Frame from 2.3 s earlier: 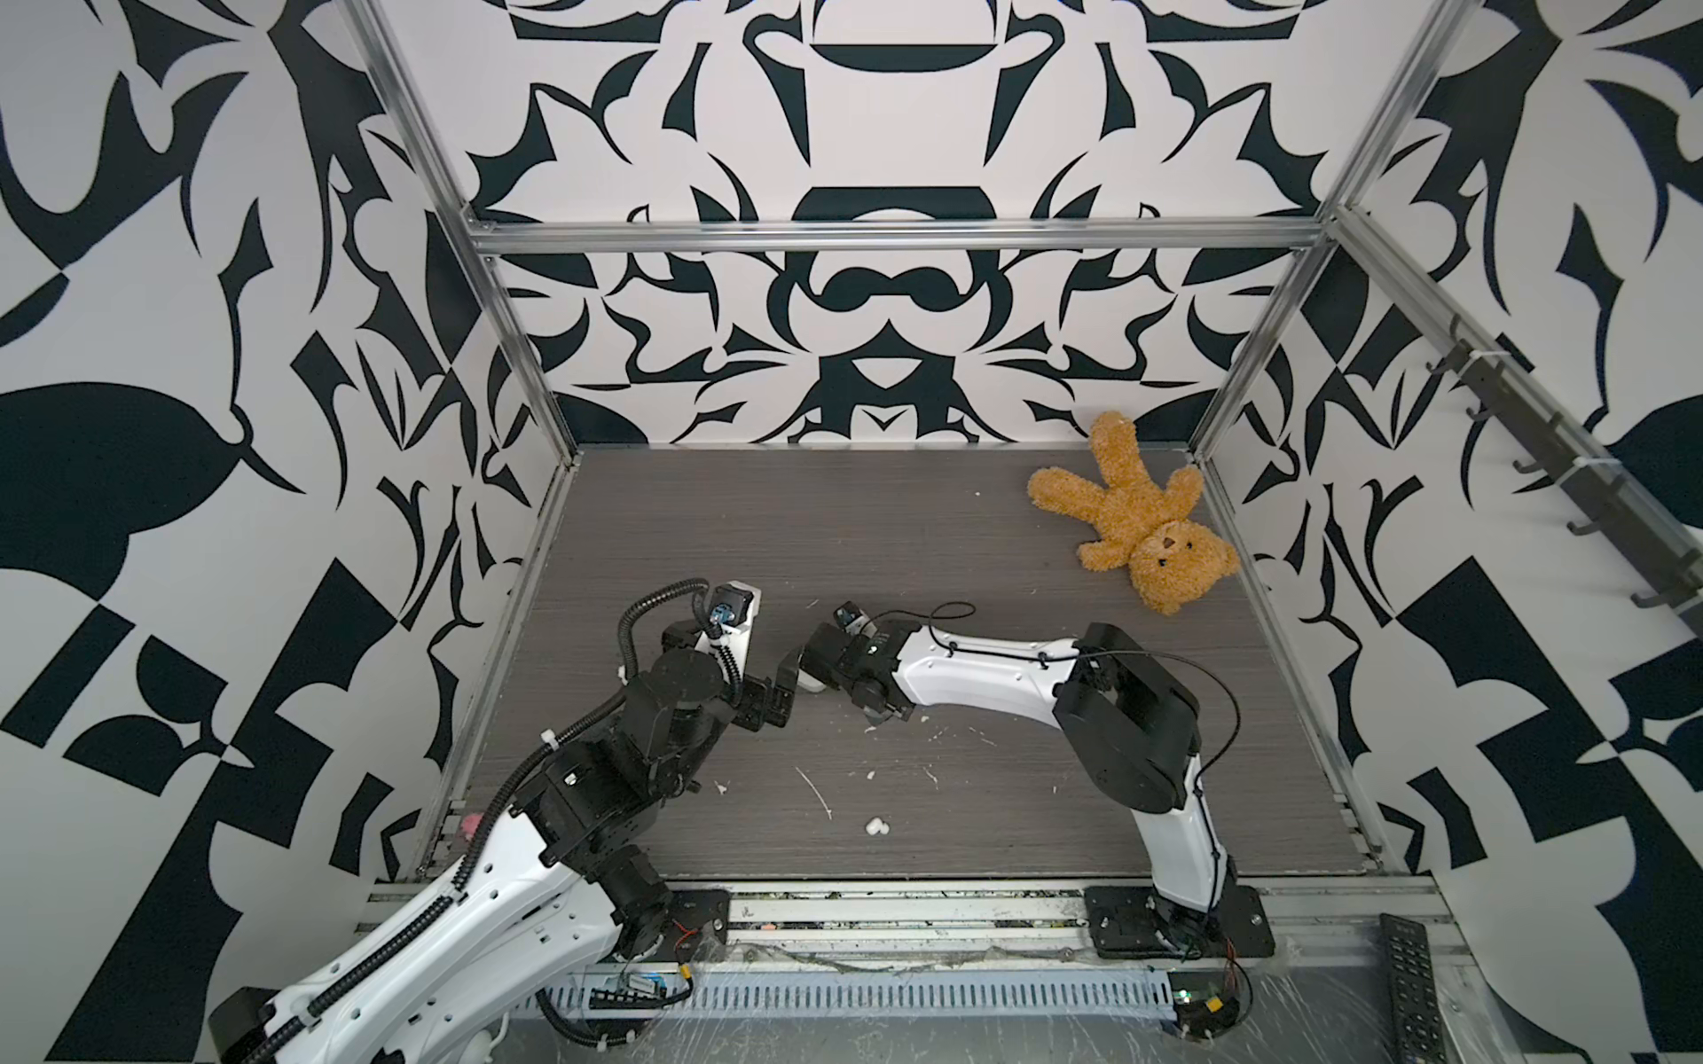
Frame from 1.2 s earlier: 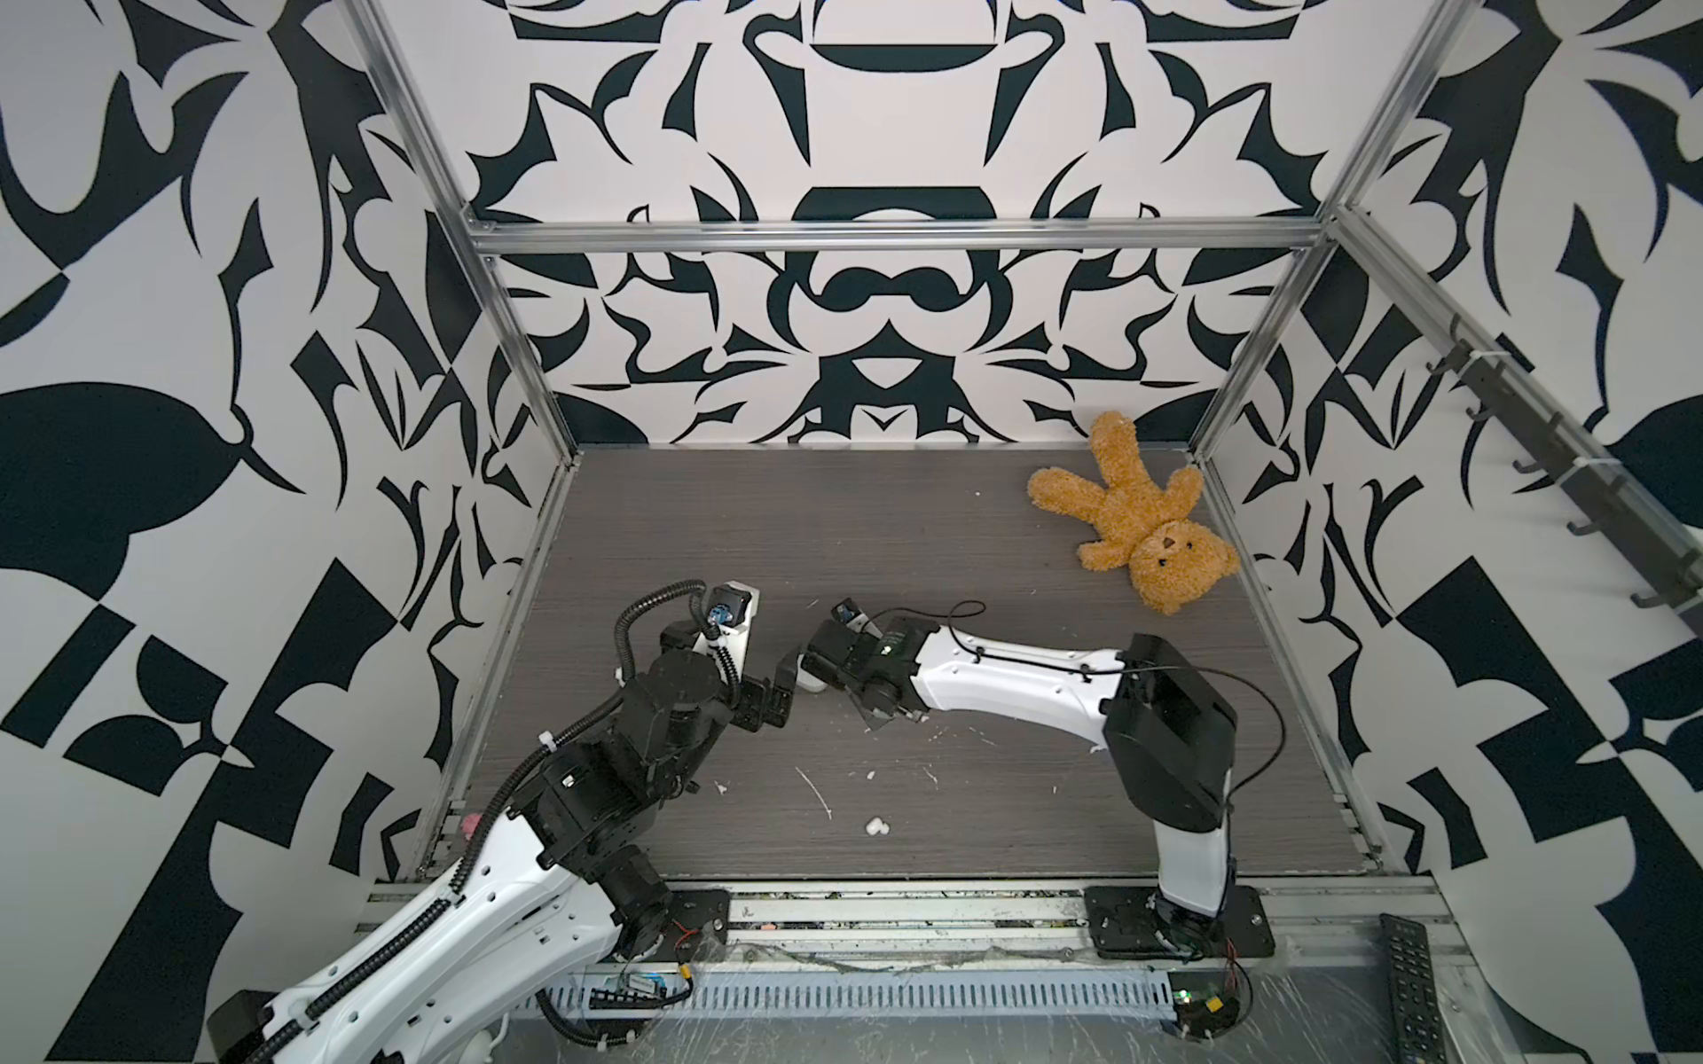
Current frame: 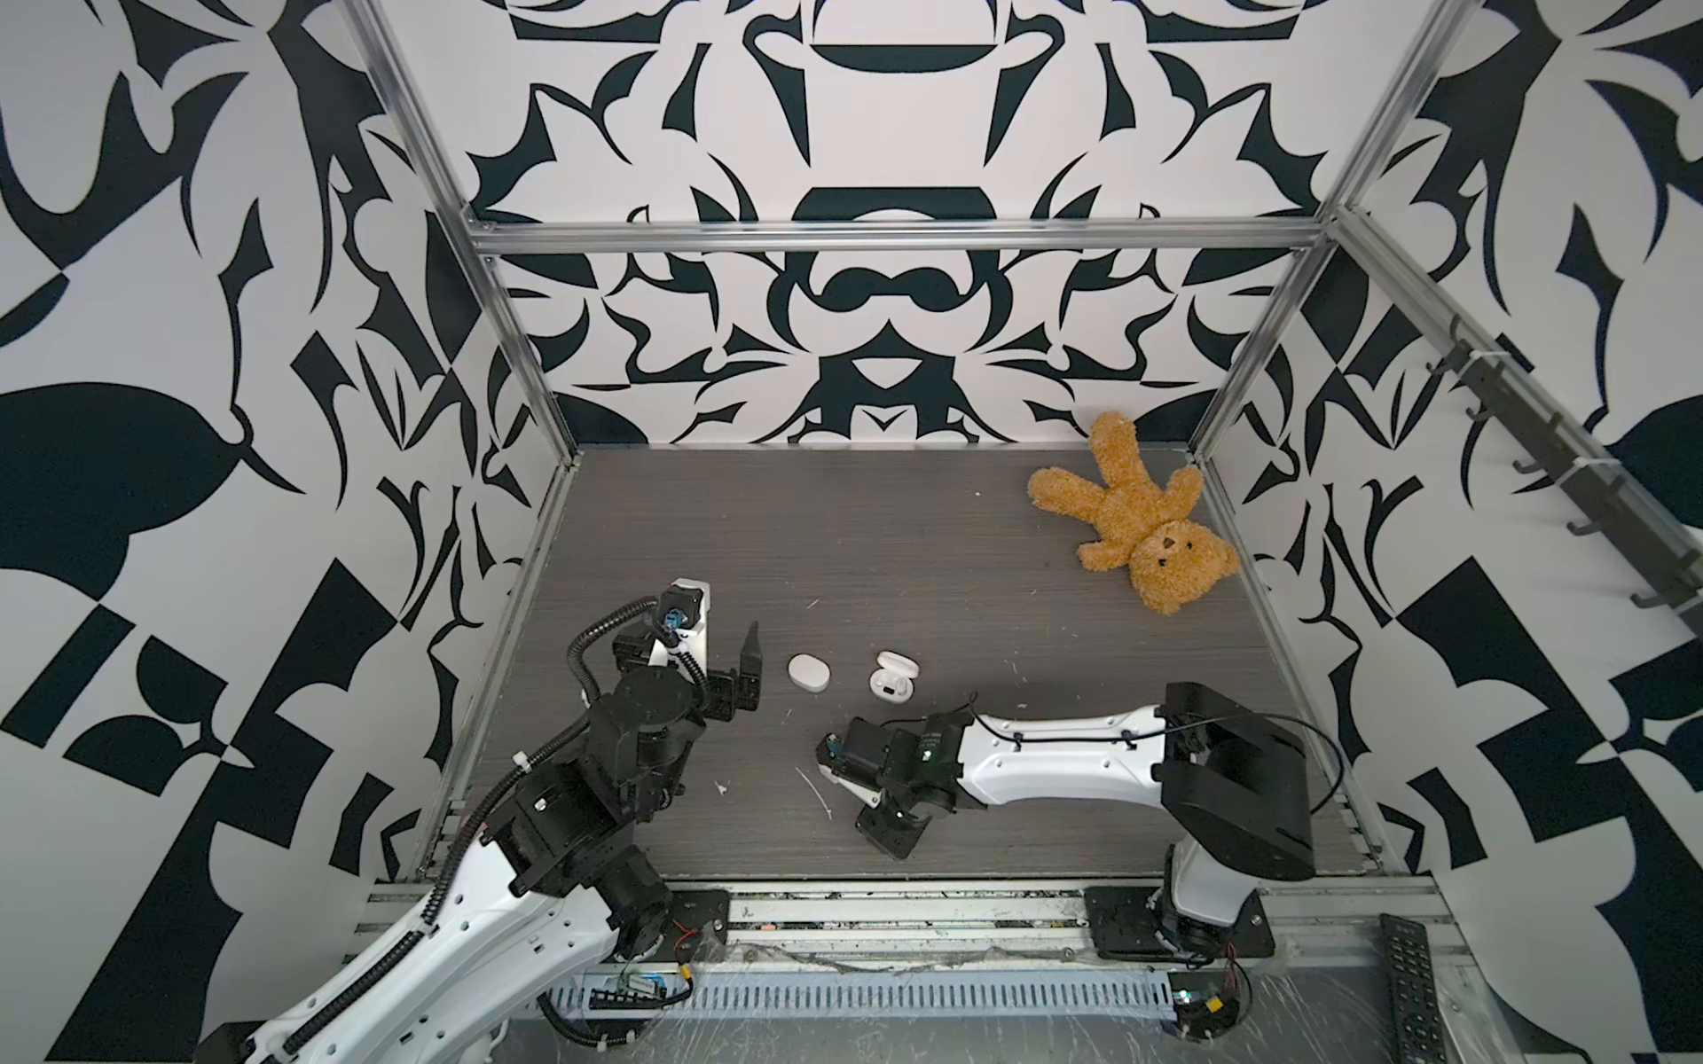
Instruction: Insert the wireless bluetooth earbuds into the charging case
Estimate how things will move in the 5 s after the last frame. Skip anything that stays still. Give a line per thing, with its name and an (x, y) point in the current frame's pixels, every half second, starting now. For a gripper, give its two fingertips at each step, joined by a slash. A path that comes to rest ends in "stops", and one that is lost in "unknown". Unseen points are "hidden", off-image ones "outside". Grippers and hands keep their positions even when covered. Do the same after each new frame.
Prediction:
robot's right gripper: (876, 839)/(890, 818) (882, 808)/(889, 800) (861, 821)/(881, 808) (842, 819)/(867, 805) (855, 798)/(878, 780) (840, 811)/(860, 793) (842, 814)/(858, 798) (845, 811)/(857, 796) stops

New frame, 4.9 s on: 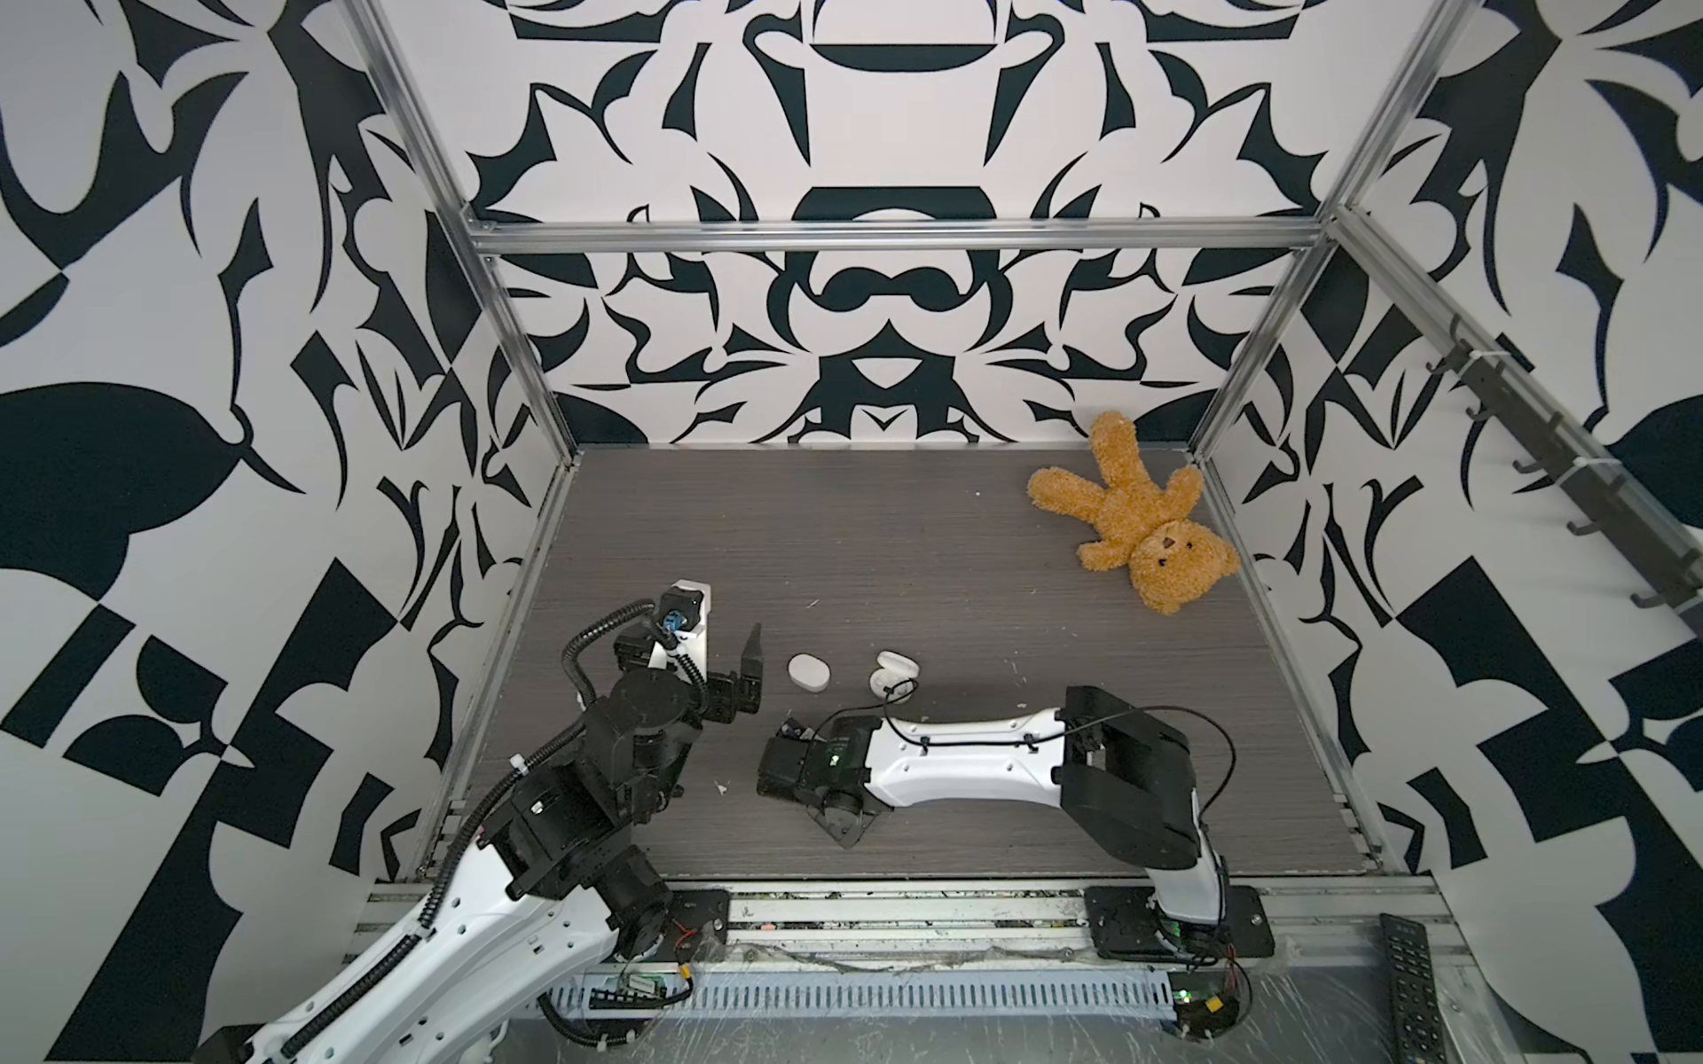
robot's right gripper: (855, 804)/(862, 795) (842, 794)/(849, 787) (852, 717)/(859, 715) (868, 681)/(875, 681) (874, 663)/(881, 664) (876, 670)/(883, 672) (875, 672)/(882, 674) (874, 675)/(882, 677) (871, 671)/(888, 677) (864, 665)/(887, 672) (860, 611)/(913, 617)

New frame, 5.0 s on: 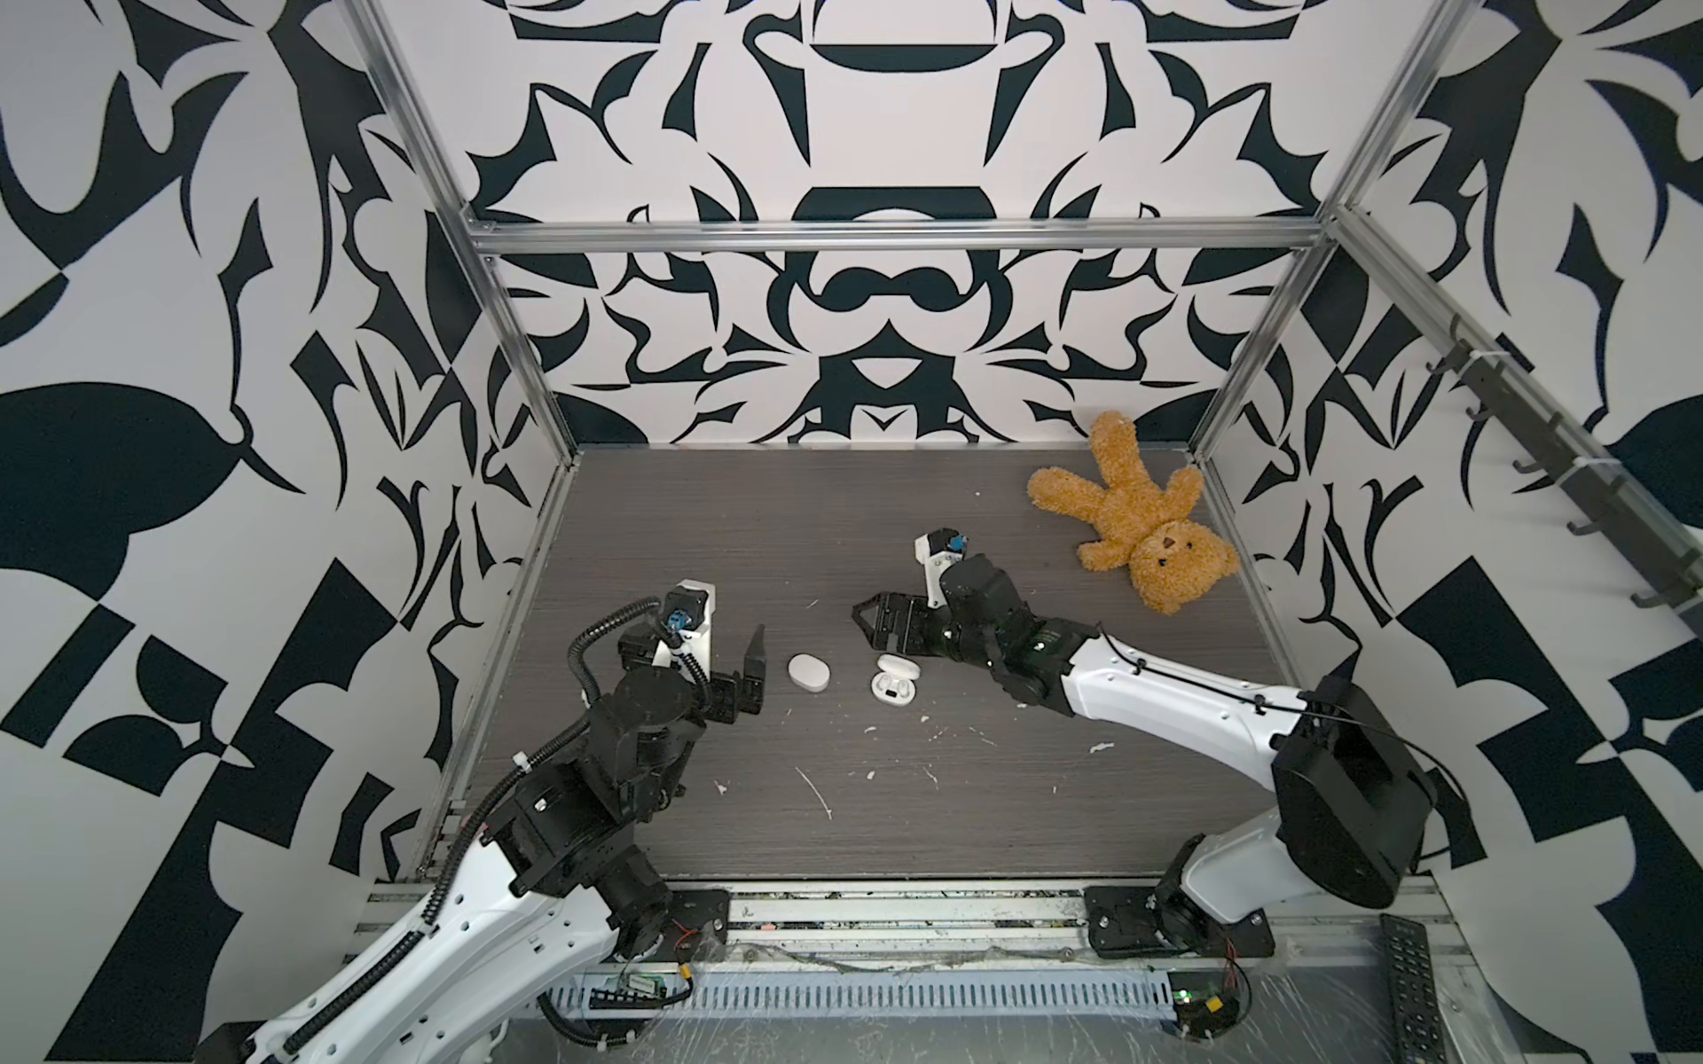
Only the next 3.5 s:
robot's left gripper: (677, 611)/(761, 629) (681, 611)/(765, 631) (682, 612)/(765, 631) (682, 612)/(765, 631) (666, 633)/(745, 641) (614, 633)/(692, 625) (613, 634)/(685, 626) (638, 619)/(704, 614)
robot's right gripper: (856, 611)/(910, 617) (863, 639)/(913, 643) (853, 654)/(900, 658) (858, 682)/(906, 679) (957, 605)/(1021, 586) (1065, 601)/(1141, 598) (1079, 620)/(1150, 618) (1092, 611)/(1160, 617)

